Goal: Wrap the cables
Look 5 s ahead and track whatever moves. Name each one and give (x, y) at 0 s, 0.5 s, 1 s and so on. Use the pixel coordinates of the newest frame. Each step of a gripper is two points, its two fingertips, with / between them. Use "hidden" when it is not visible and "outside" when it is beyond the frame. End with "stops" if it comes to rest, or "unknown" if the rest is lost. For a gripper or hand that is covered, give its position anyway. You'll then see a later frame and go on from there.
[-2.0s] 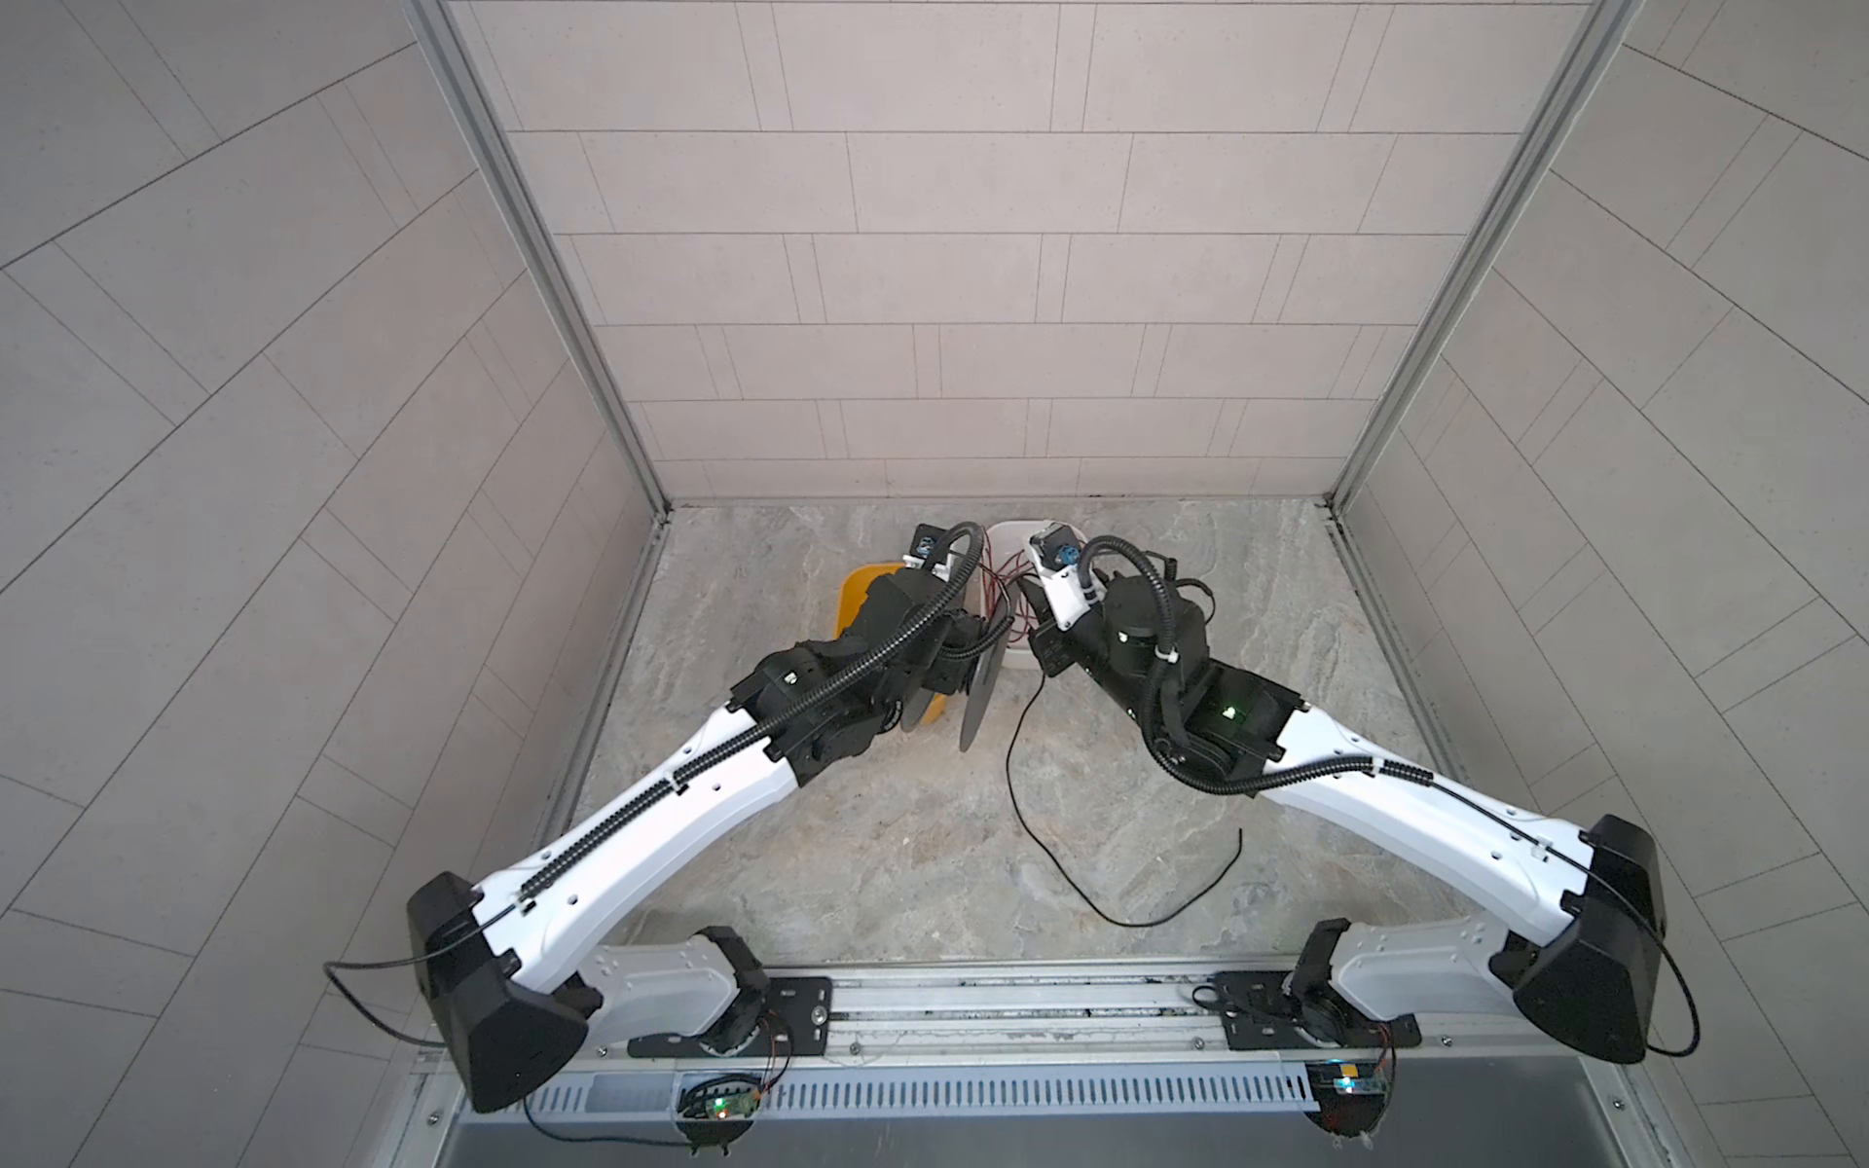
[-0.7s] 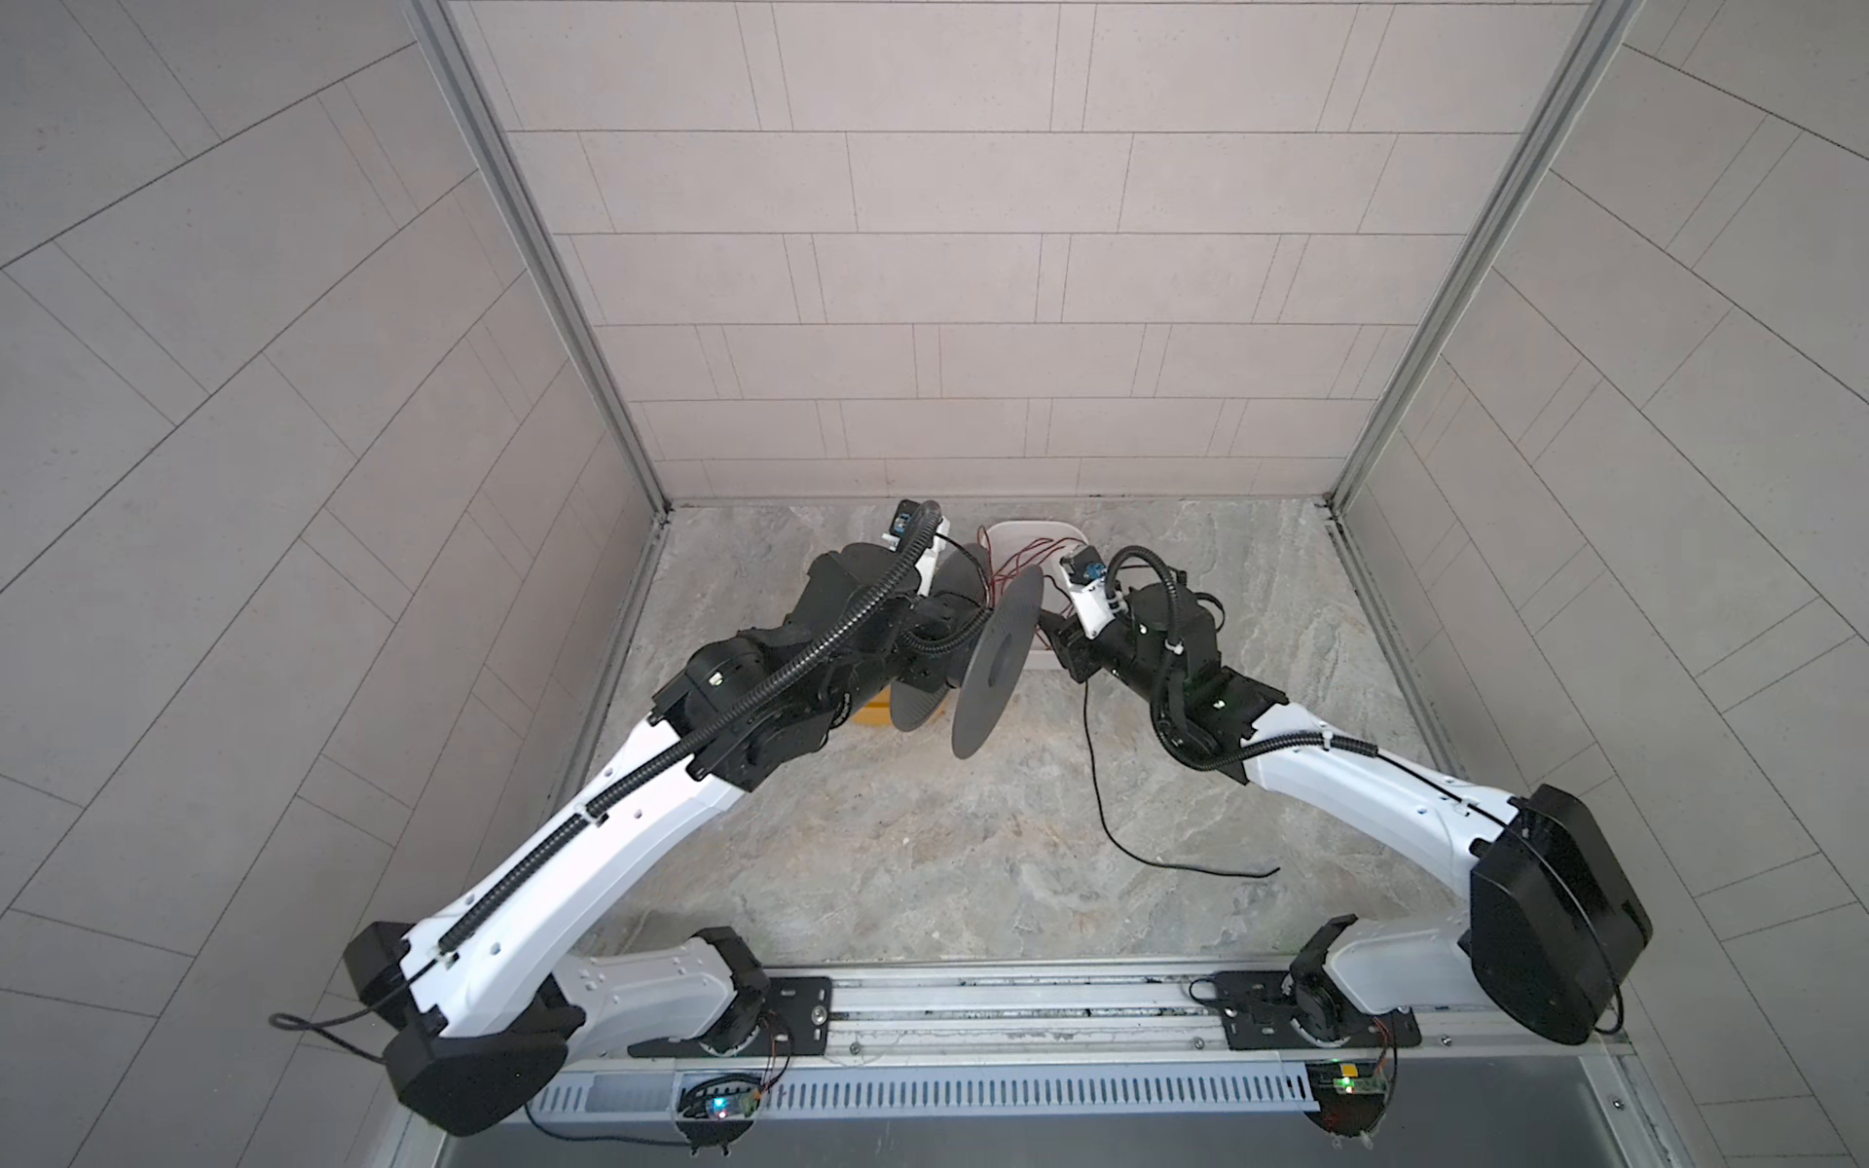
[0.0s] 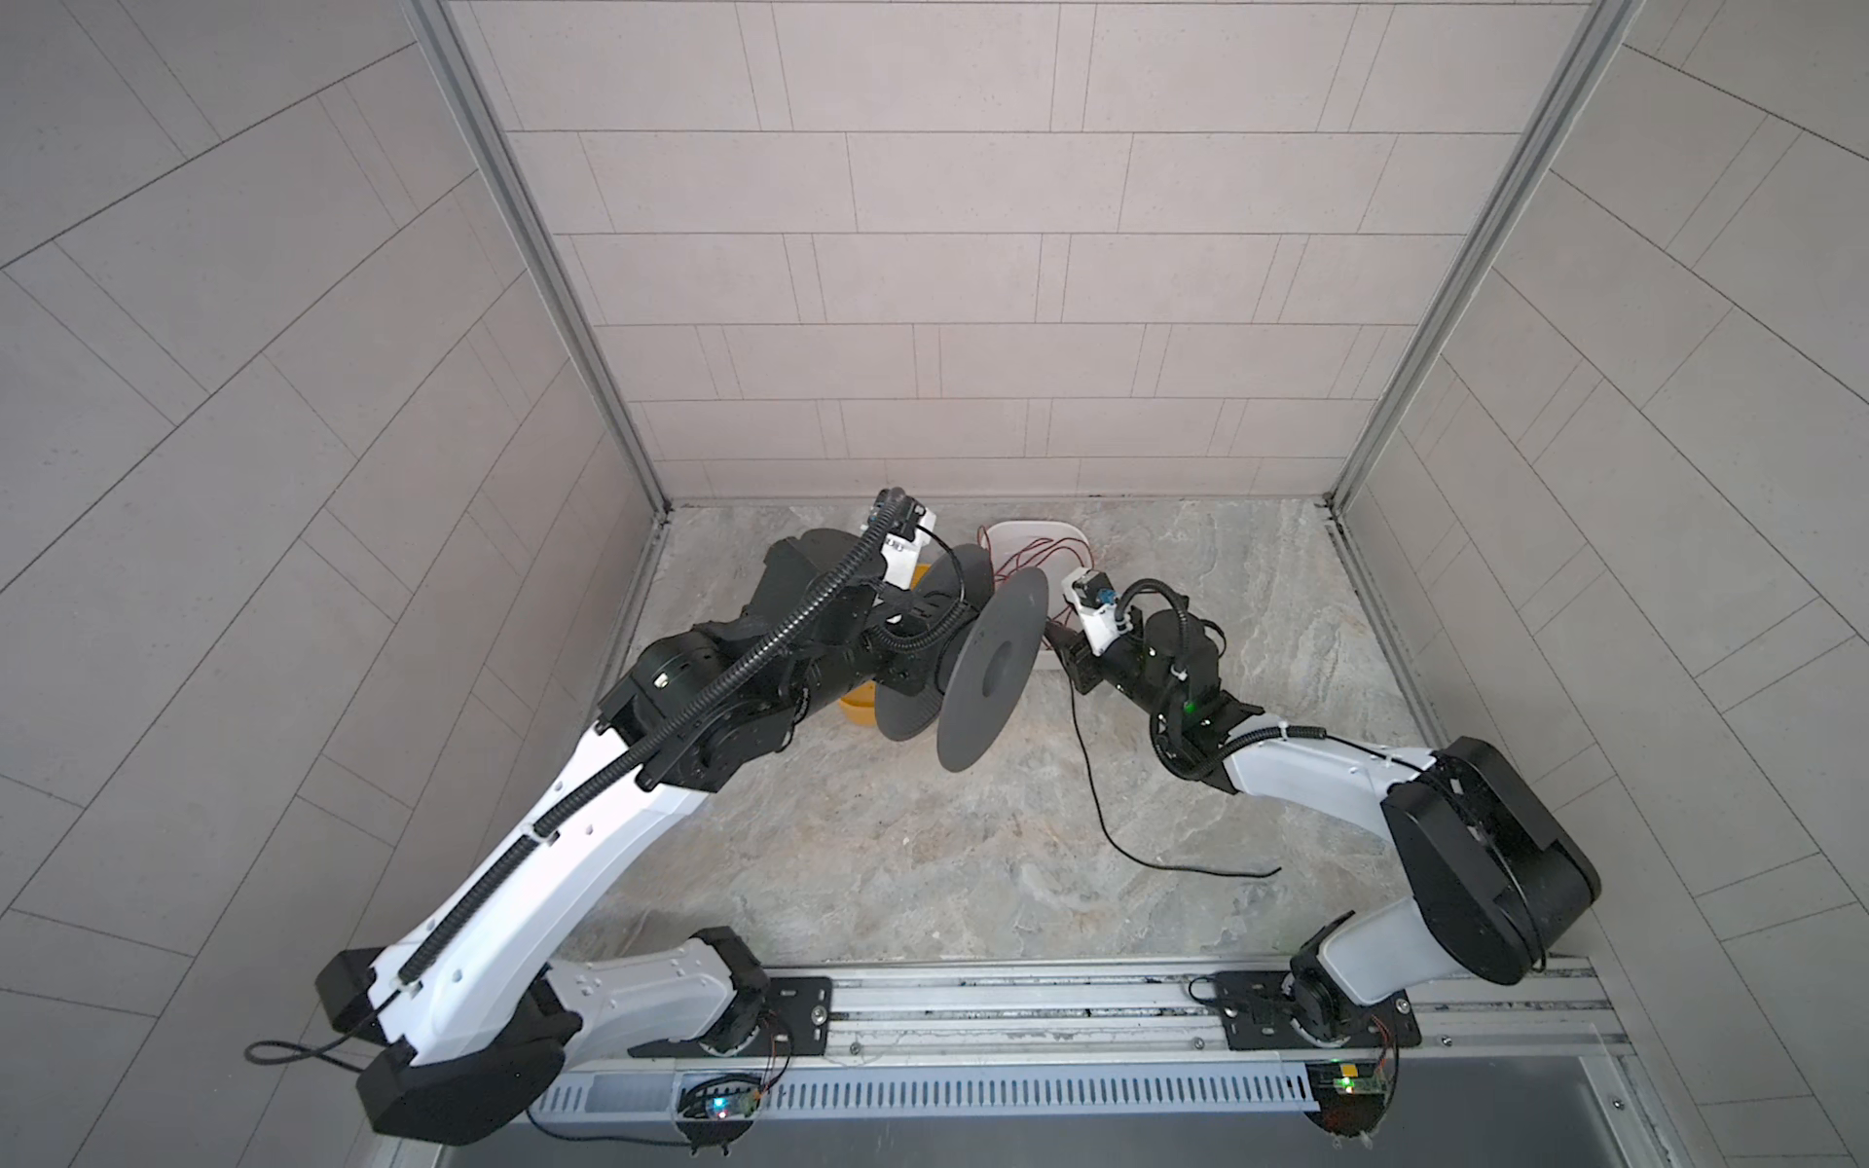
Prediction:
dark grey cable spool: (961, 654) (970, 654) (957, 605) (945, 589) (933, 575) (924, 563) (921, 557) (917, 556) stops
thin black cable: (1080, 733) (1069, 739) (1043, 752) (1020, 761) (1001, 757) (993, 736) (992, 716) (990, 712) (981, 711) (968, 710) (955, 715)
left gripper: (958, 628)/(946, 672) (949, 622)/(940, 669) (931, 583)/(930, 630) (921, 570)/(925, 615) (908, 559)/(914, 604) (896, 548)/(902, 596) (886, 542)/(892, 593) (879, 542)/(885, 594) (881, 534)/(887, 587) stops
right gripper: (1046, 628)/(1051, 619) (1051, 634)/(1057, 625) (1028, 641)/(1034, 633) (993, 676)/(999, 668) (966, 706)/(976, 689) (957, 720)/(975, 695) (962, 721)/(985, 693) (965, 721)/(990, 692) (974, 730)/(988, 714) (973, 738)/(980, 729) (961, 750)/(967, 742)

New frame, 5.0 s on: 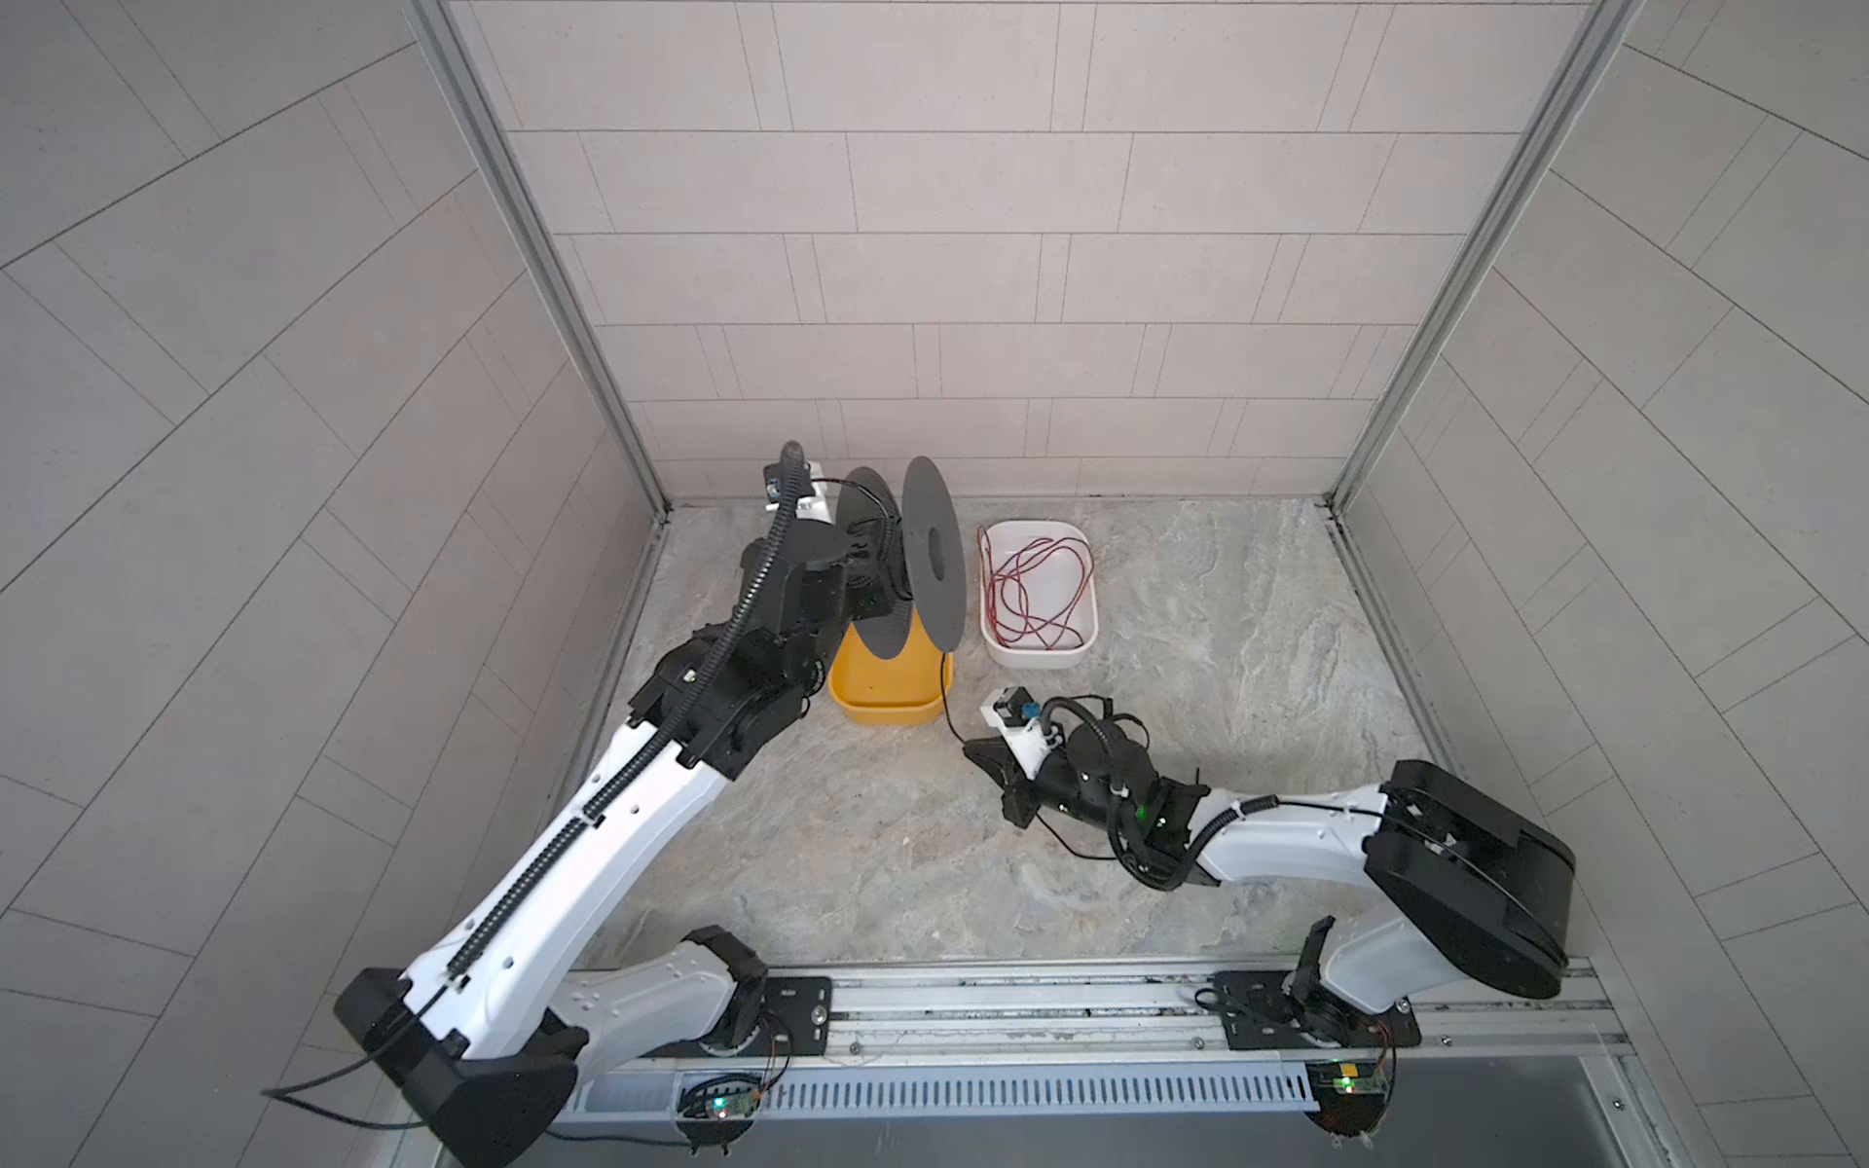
dark grey cable spool: (902, 558) (902, 555) (911, 575) (923, 584) (952, 625) (958, 648) (961, 654) (967, 642) (969, 640) (972, 624) (969, 620)
thin black cable: (955, 715) (943, 718) (970, 712) (996, 692) (1025, 642) (1028, 610) (1037, 610) (1031, 631) (1028, 645) (1012, 639) (999, 635)
left gripper: (891, 537)/(897, 581) (897, 534)/(900, 578) (908, 555)/(908, 596) (920, 564)/(920, 604) (949, 604)/(943, 645) (955, 625)/(946, 666) (955, 631)/(946, 672) (952, 619)/(943, 663) (950, 614)/(943, 658) (945, 598)/(937, 643) (938, 593)/(929, 640)
right gripper: (961, 750)/(967, 742) (952, 768)/(955, 759) (949, 721)/(952, 712) (964, 683)/(967, 675) (993, 604)/(999, 596) (1008, 555)/(1013, 546) (1022, 552)/(1028, 543) (1034, 596)/(1040, 587) (1039, 637)/(1047, 626) (1034, 680)/(1064, 653) (1033, 715)/(1077, 680)

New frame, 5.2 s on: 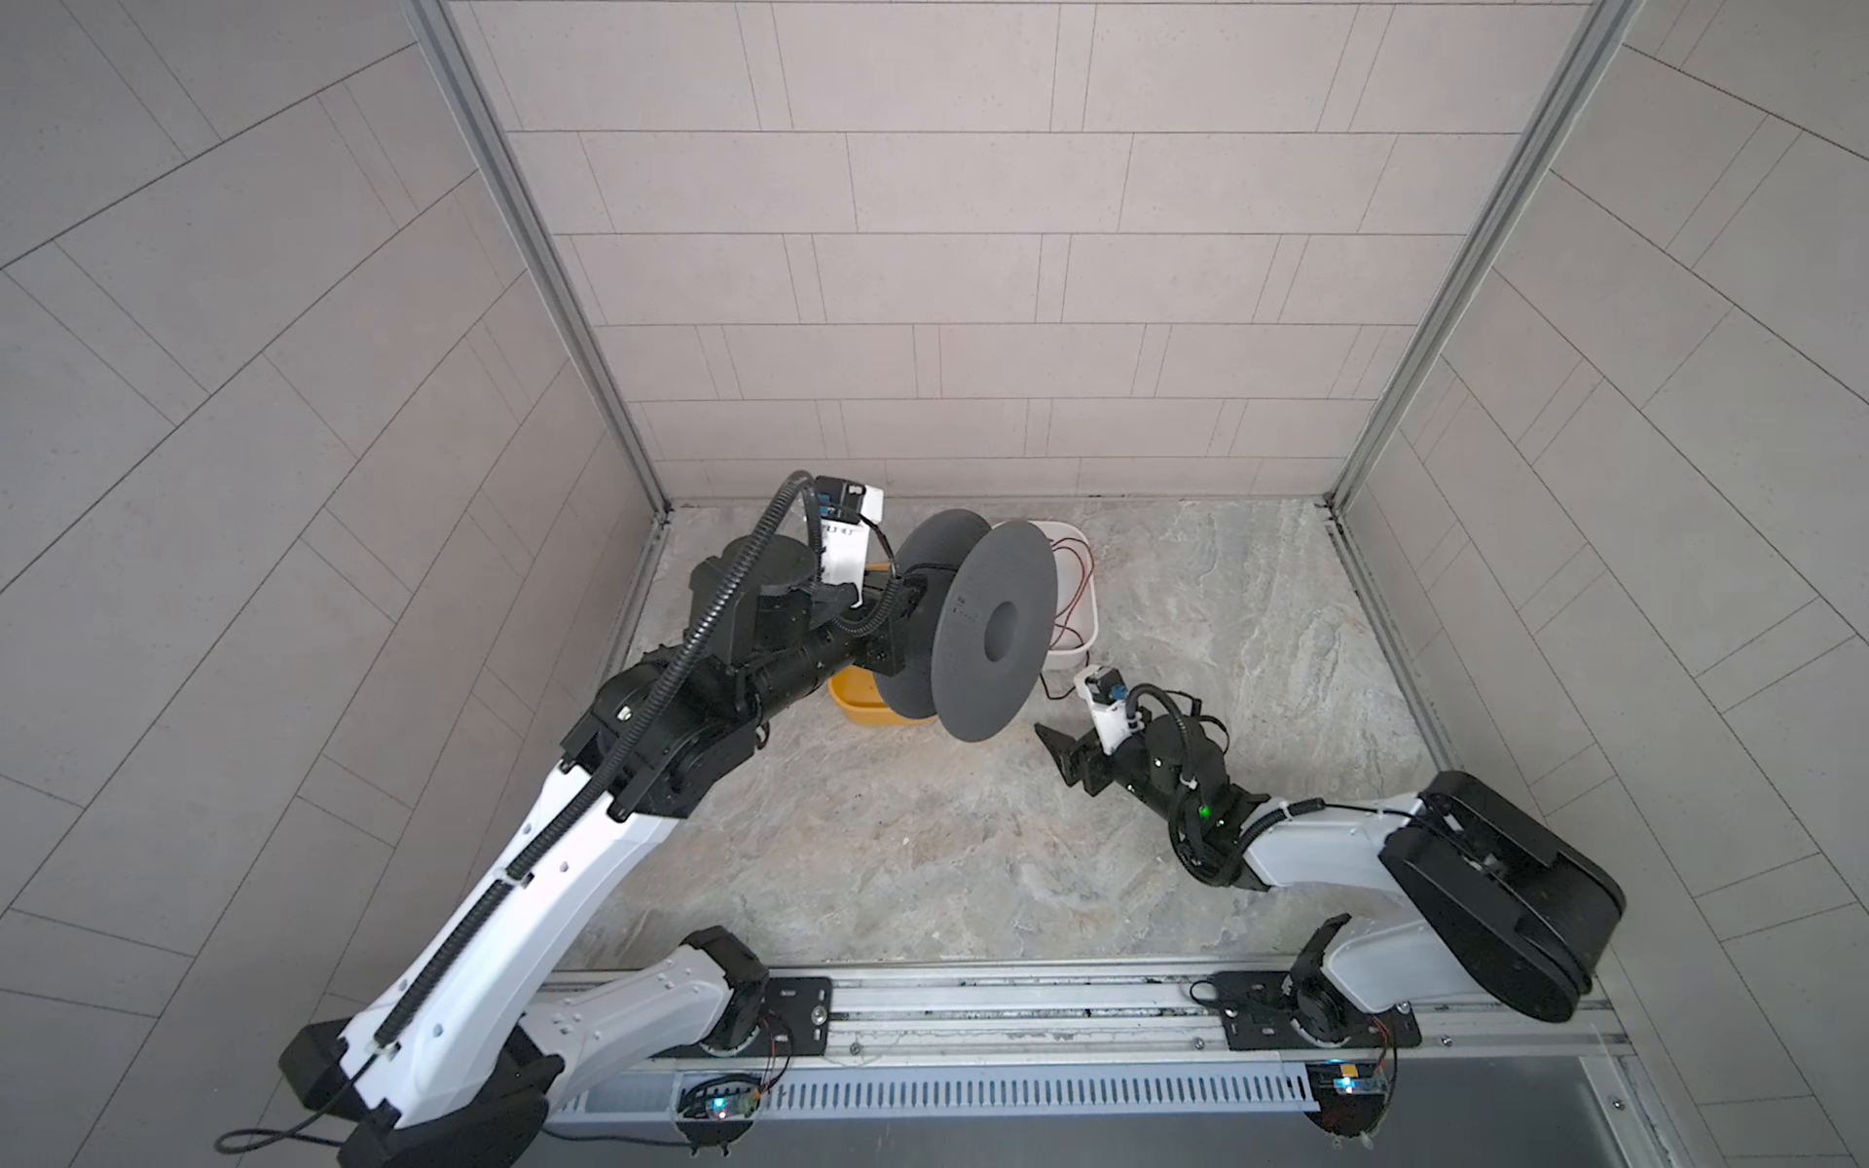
left gripper: (934, 596)/(926, 642) (924, 605)/(915, 652) (919, 607)/(910, 653) (917, 604)/(908, 651) (923, 602)/(920, 645) (934, 604)/(934, 645) (945, 579)/(947, 620) (949, 575)/(949, 616) (953, 586)/(951, 626) (955, 604)/(949, 642) (970, 624)/(960, 662)
right gripper: (1034, 727)/(1080, 692) (1024, 724)/(1061, 695) (1026, 707)/(1048, 690) (1037, 707)/(1048, 698) (1016, 730)/(1028, 721) (1005, 756)/(1013, 748) (974, 769)/(982, 760) (958, 762)/(967, 753) (971, 703)/(977, 694) (993, 634)/(999, 625) (1016, 601)/(1021, 593)

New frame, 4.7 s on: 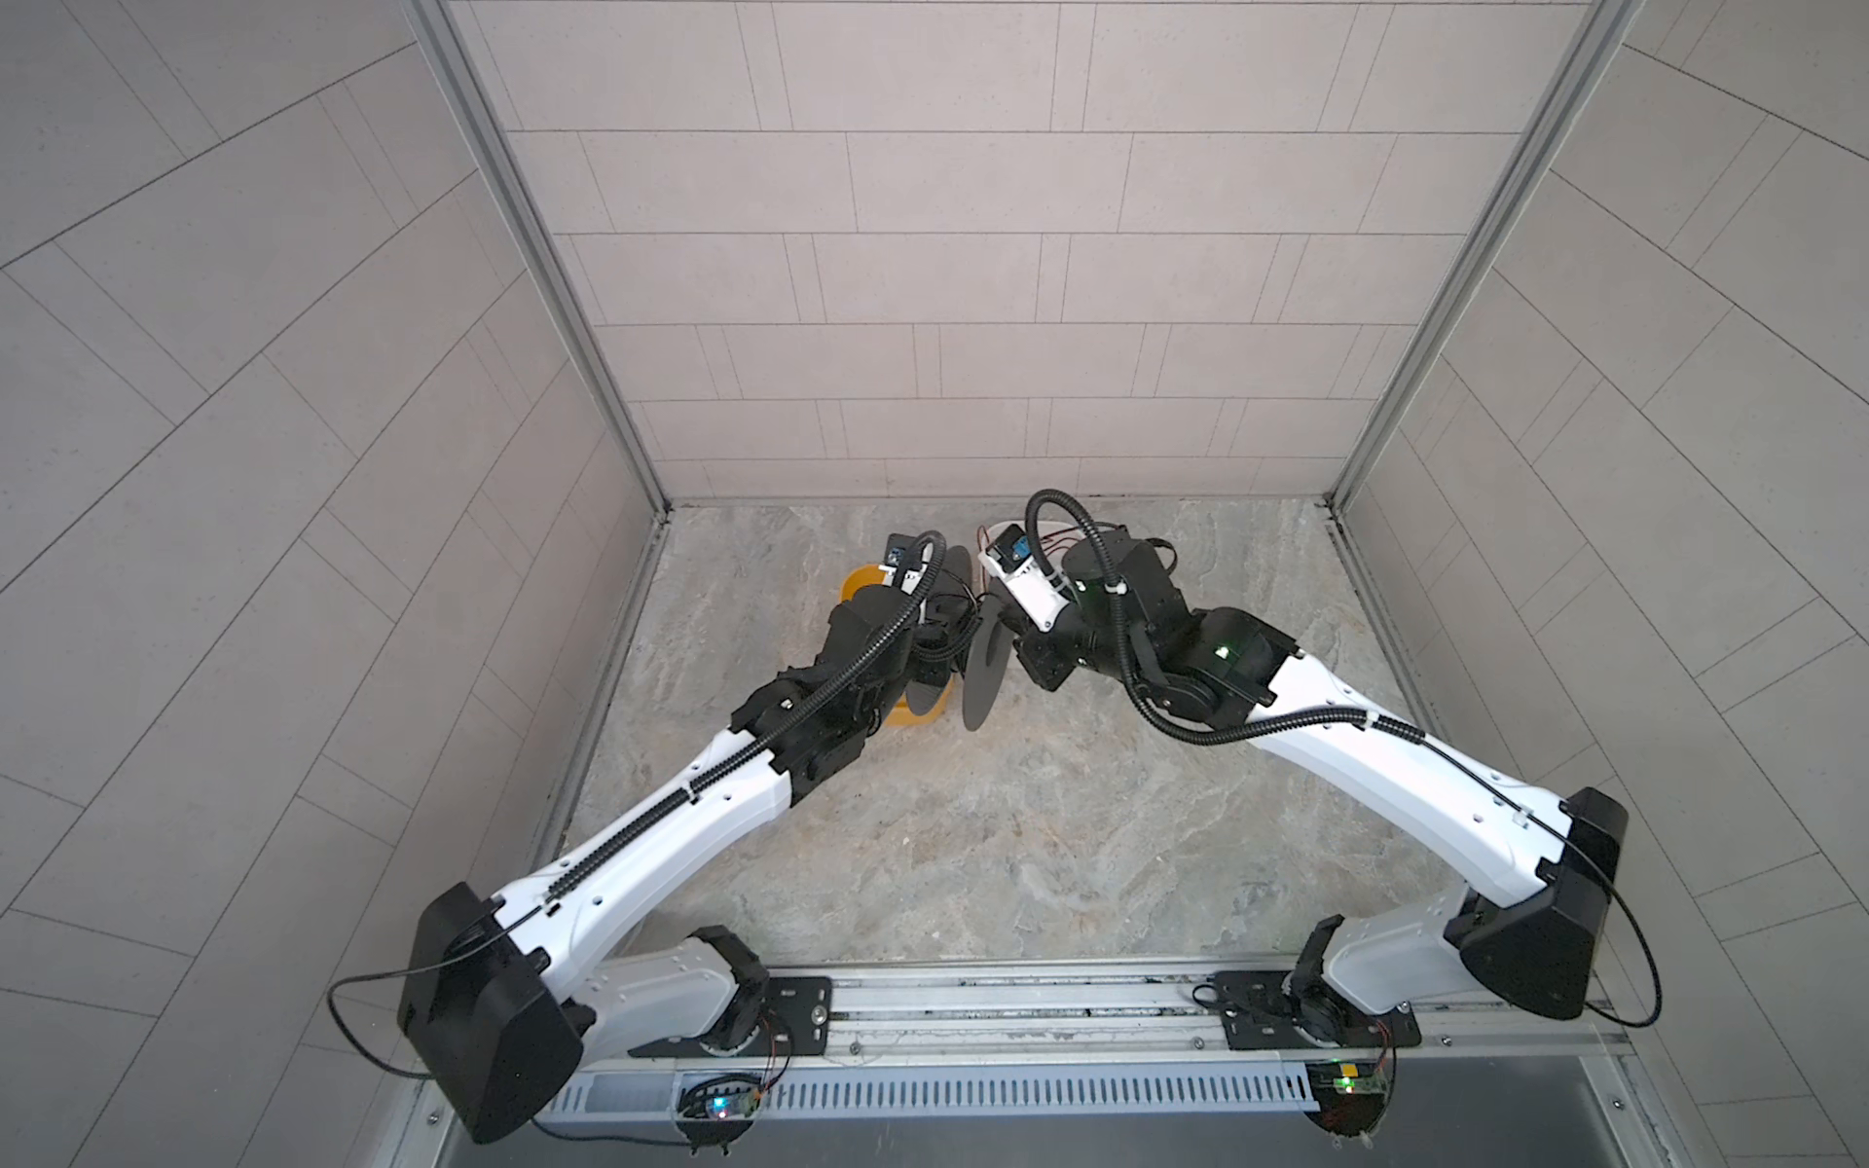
dark grey cable spool: (961, 639) (978, 648) (984, 658) (984, 662) (982, 652) (980, 633) (977, 615) (972, 606) (973, 604) (977, 606) (999, 620)
thin black cable: (972, 622) (990, 626) (1001, 634) (1008, 634) (1006, 632) (998, 629) (990, 626) (982, 625) (982, 625) (988, 628) (1005, 642)
right gripper: (996, 613)/(1002, 604) (1029, 593)/(1035, 585) (1051, 592)/(1057, 583) (1064, 605)/(1072, 596) (1059, 629)/(1068, 620) (1042, 660)/(1051, 651) (1026, 691)/(1035, 682) (1010, 707)/(1019, 698) (1010, 715)/(1019, 706) (1019, 724)/(1027, 715) (1021, 734)/(1030, 725)

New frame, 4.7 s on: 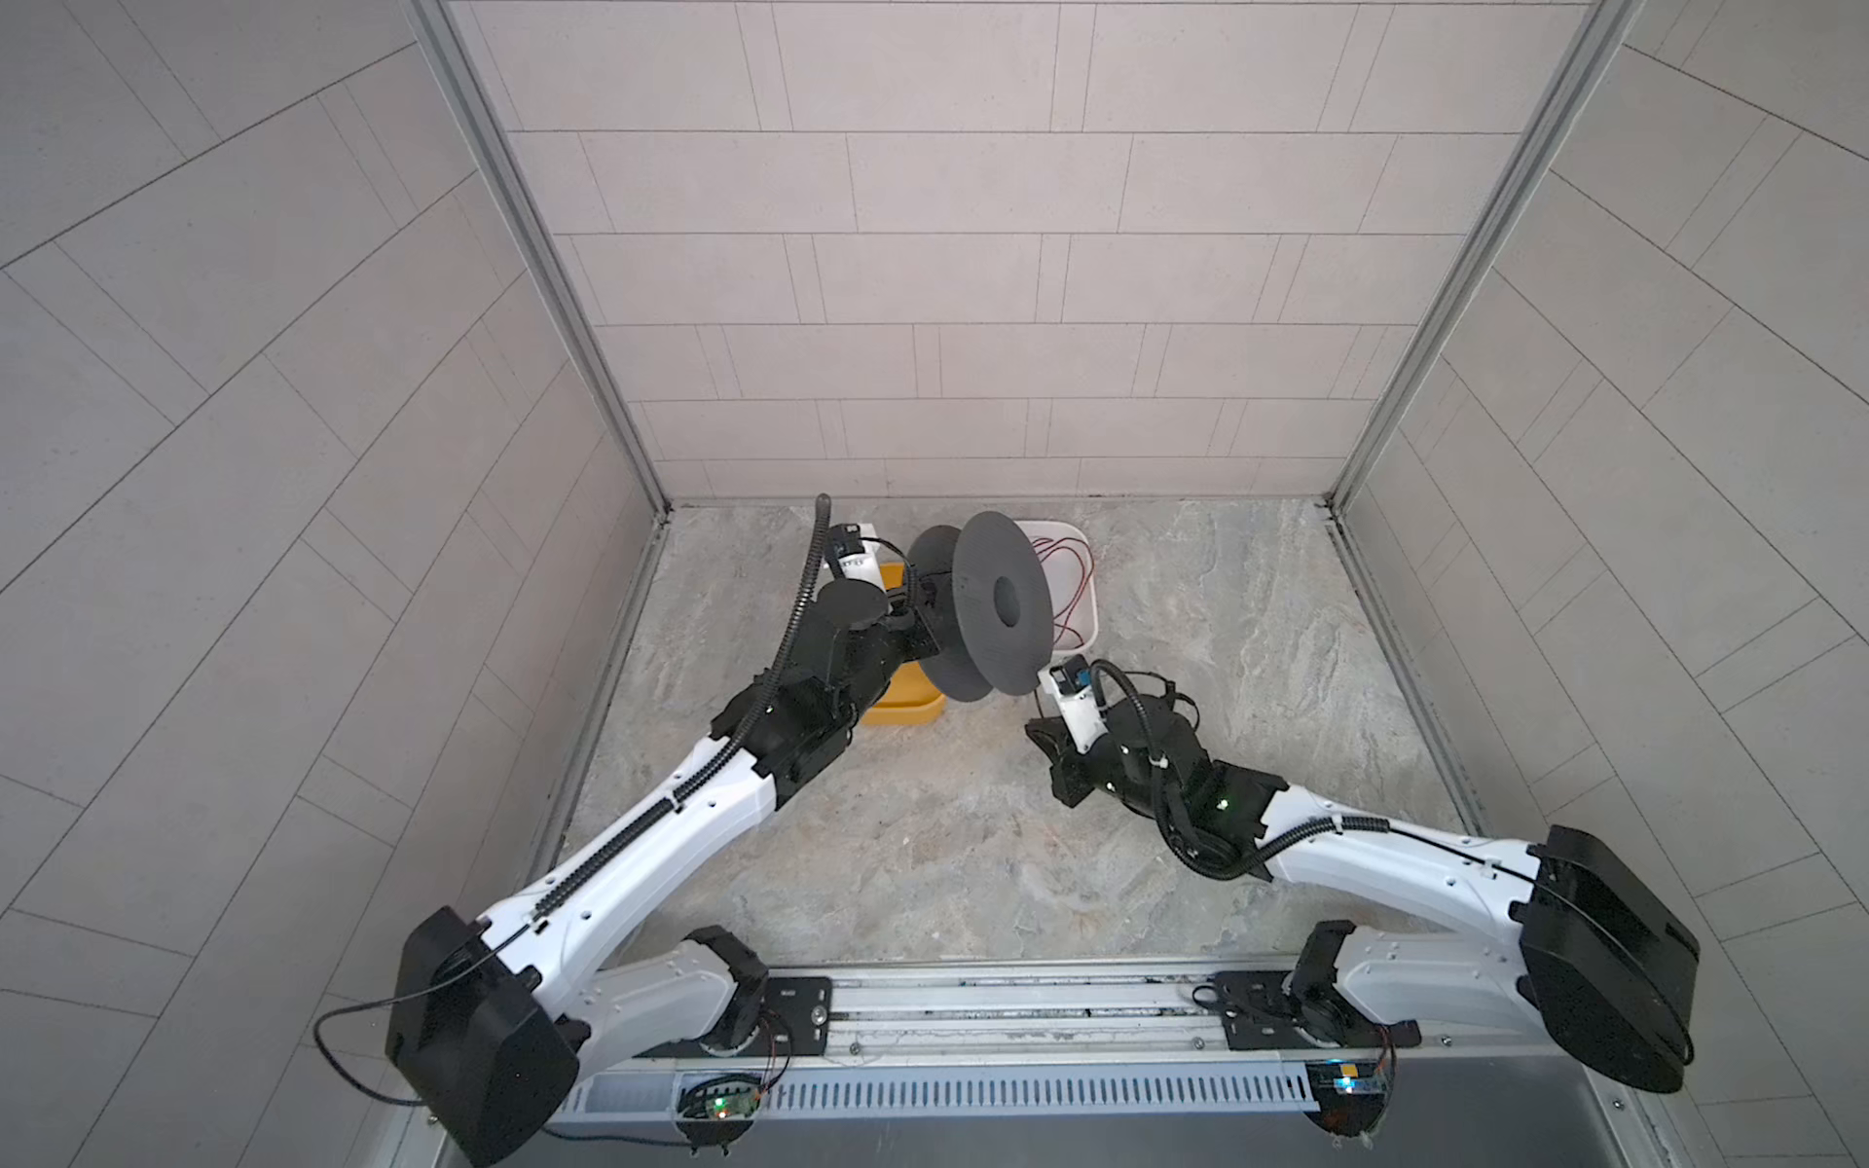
dark grey cable spool: (978, 607) (1012, 628) (1040, 645) (1045, 652) (1057, 666) (1058, 657) (1062, 655) (1058, 648) (1060, 646) (1052, 633) (1054, 631)
thin black cable: (990, 631) (1014, 650) (1034, 666) (1039, 672) (1048, 682) (1046, 675) (1044, 673) (1041, 668) (1045, 666) (1046, 656) (1054, 651)
left gripper: (955, 593)/(964, 631) (989, 614)/(994, 650) (1016, 631)/(1019, 666) (1022, 637)/(1025, 672) (1033, 646)/(1036, 682) (1030, 638)/(1034, 673) (1026, 631)/(1032, 666) (1019, 621)/(1025, 656) (1019, 617)/(1025, 652) (1009, 606)/(1015, 641) (1005, 602)/(1010, 637)
right gripper: (1022, 727)/(1031, 718) (1020, 738)/(1029, 730) (1021, 744)/(1030, 735) (1023, 742)/(1032, 733) (1022, 742)/(1031, 734) (1006, 746)/(1017, 735) (987, 752)/(1005, 733) (972, 765)/(993, 736) (960, 786)/(983, 746) (991, 791)/(1014, 742) (1124, 675)/(1159, 648)

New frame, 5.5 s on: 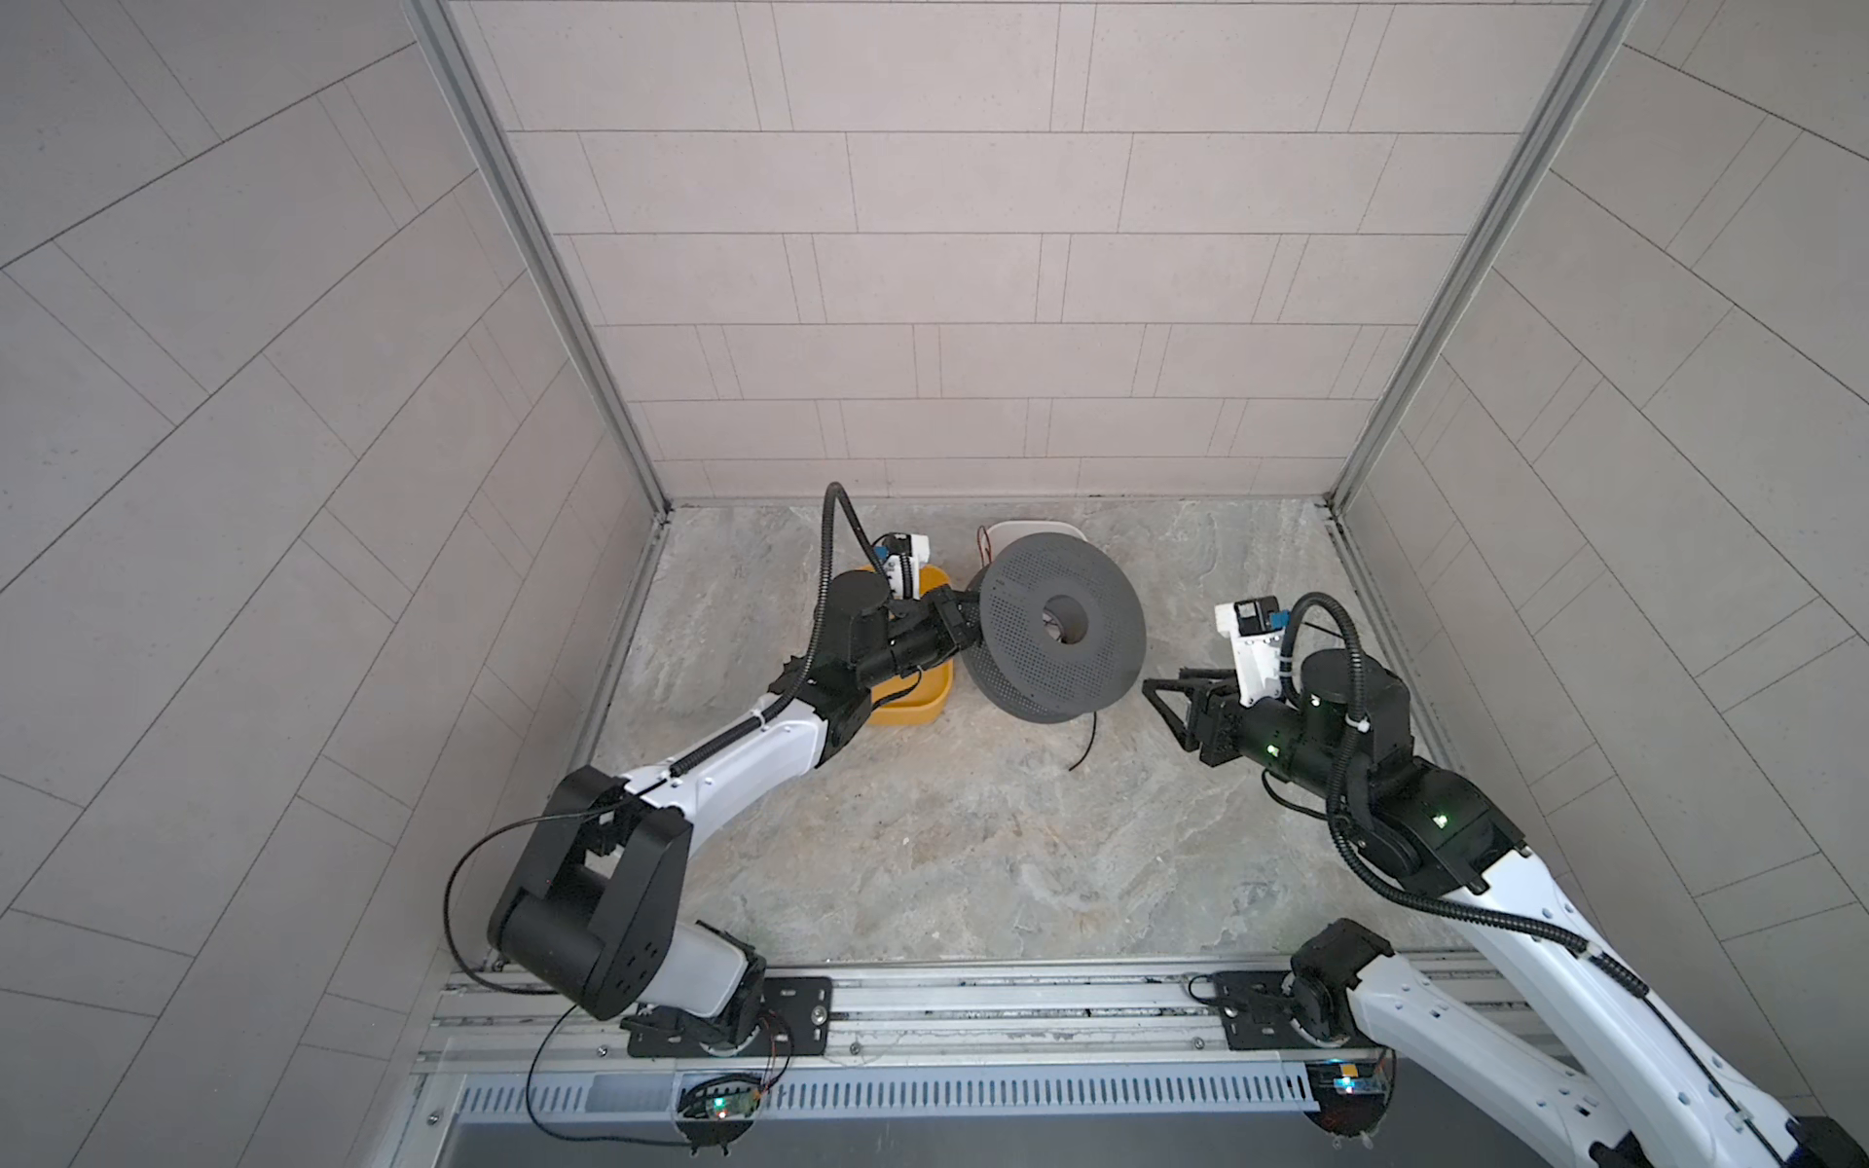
dark grey cable spool: (1054, 628) (1054, 625) (1054, 622) (1051, 621) (1048, 617) (1046, 622) (1046, 625) (1040, 625) (1016, 619) (990, 602) (984, 594)
thin black cable: (1063, 651) (1072, 648) (1068, 645) (1066, 645) (1068, 644) (1065, 648) (1063, 648) (1060, 648) (1046, 637) (1031, 632) (1007, 635)
left gripper: (1002, 599)/(1008, 634) (1002, 599)/(1008, 634) (999, 596)/(1005, 631) (998, 595)/(1004, 630) (995, 593)/(1001, 628) (993, 596)/(999, 631) (993, 599)/(999, 634) (990, 599)/(996, 634) (972, 593)/(981, 628) (953, 578)/(962, 613) (956, 575)/(965, 610)
right gripper: (1142, 686)/(1180, 675) (1142, 715)/(1159, 712) (1113, 724)/(1124, 718) (1107, 725)/(1116, 718) (1111, 725)/(1120, 717) (1113, 719)/(1124, 713) (1098, 739)/(1107, 730) (1098, 724)/(1107, 718) (1104, 730)/(1113, 724) (1106, 749)/(1115, 741) (1055, 777)/(1062, 768)

